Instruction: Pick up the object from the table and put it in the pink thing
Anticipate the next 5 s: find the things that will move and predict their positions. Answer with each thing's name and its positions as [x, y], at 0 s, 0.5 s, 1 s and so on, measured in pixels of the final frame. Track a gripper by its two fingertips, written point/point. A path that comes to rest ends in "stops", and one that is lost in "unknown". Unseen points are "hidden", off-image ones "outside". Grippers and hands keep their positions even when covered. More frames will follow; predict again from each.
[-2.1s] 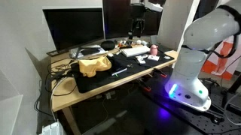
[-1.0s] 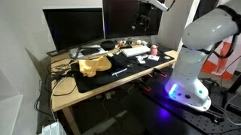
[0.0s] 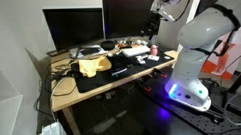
gripper: [149, 40]/[142, 37] [150, 46]/[143, 44] [150, 51]/[144, 48] [150, 53]/[143, 50] [150, 52]/[143, 49] [152, 51]/[146, 48] [151, 51]/[145, 46] [150, 54]/[144, 50] [151, 58]/[144, 54] [150, 59]/[143, 55] [148, 60]/[142, 57]

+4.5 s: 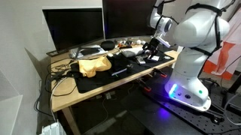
gripper: [150, 59]/[143, 55] [148, 60]/[142, 57] [147, 61]/[142, 58] [147, 61]/[142, 59] [147, 61]/[143, 59] [147, 61]/[143, 60] [146, 61]/[144, 60] [145, 60]/[144, 60] [145, 59]/[144, 59] [145, 58]/[145, 57] [145, 55]/[145, 55]

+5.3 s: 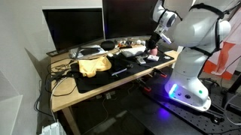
black cable plug: [147, 51] [149, 49] [155, 46] [158, 45] [159, 43] [158, 41] [156, 39] [155, 38] [154, 37] [154, 37] [156, 38]
gripper: [146, 53]/[145, 52] [149, 50]/[149, 50] [154, 48]/[154, 48] [159, 45]/[159, 45] [160, 43]/[160, 43] [158, 42]/[158, 42] [157, 39]/[156, 39] [157, 38]/[156, 37] [155, 37]/[155, 37] [155, 37]/[155, 37] [157, 37]/[157, 37]

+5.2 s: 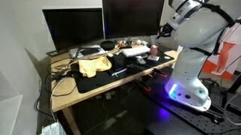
black cable plug: [157, 38] [158, 41] [159, 44] [158, 45] stops
gripper: [158, 38]/[158, 38] [159, 42]/[158, 42] [160, 45]/[159, 45] [159, 46]/[159, 46] stops

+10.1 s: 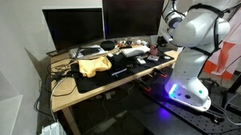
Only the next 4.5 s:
gripper: [157, 48]/[157, 48] [157, 49]/[156, 47] [161, 51]/[156, 45] [164, 50]/[157, 43] [166, 48]/[158, 42] [164, 44]/[156, 38] [162, 40]/[154, 35] [162, 39]/[155, 34] [163, 38]/[155, 33] [161, 36]/[154, 31]

